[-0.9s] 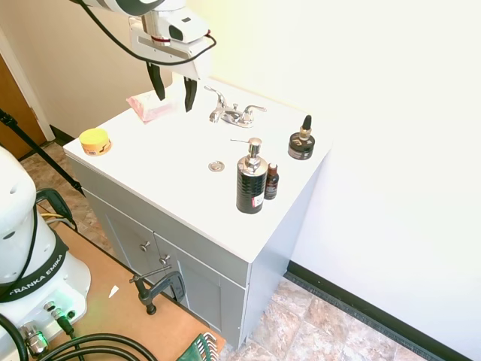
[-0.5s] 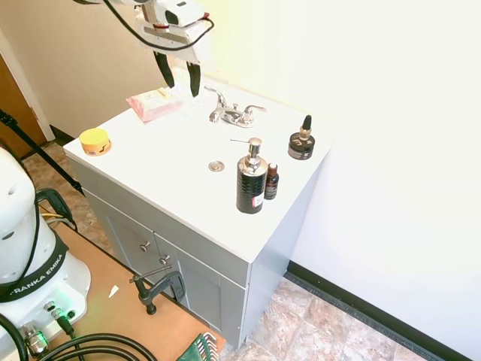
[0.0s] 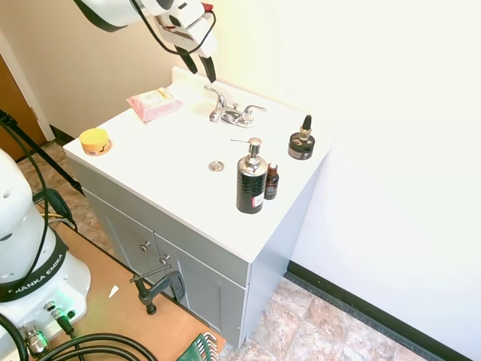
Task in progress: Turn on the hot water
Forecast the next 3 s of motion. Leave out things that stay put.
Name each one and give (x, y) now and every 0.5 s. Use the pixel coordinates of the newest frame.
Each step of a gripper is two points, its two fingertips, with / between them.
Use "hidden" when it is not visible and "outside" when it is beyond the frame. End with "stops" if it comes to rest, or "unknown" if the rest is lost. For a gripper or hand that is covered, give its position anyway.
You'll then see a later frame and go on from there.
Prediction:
robot gripper with black fingers: (195, 73)/(213, 82) (205, 77)/(221, 86) (209, 81)/(225, 89) (210, 87)/(226, 94) (210, 92)/(226, 98) (210, 97)/(226, 100) (210, 102)/(226, 105)

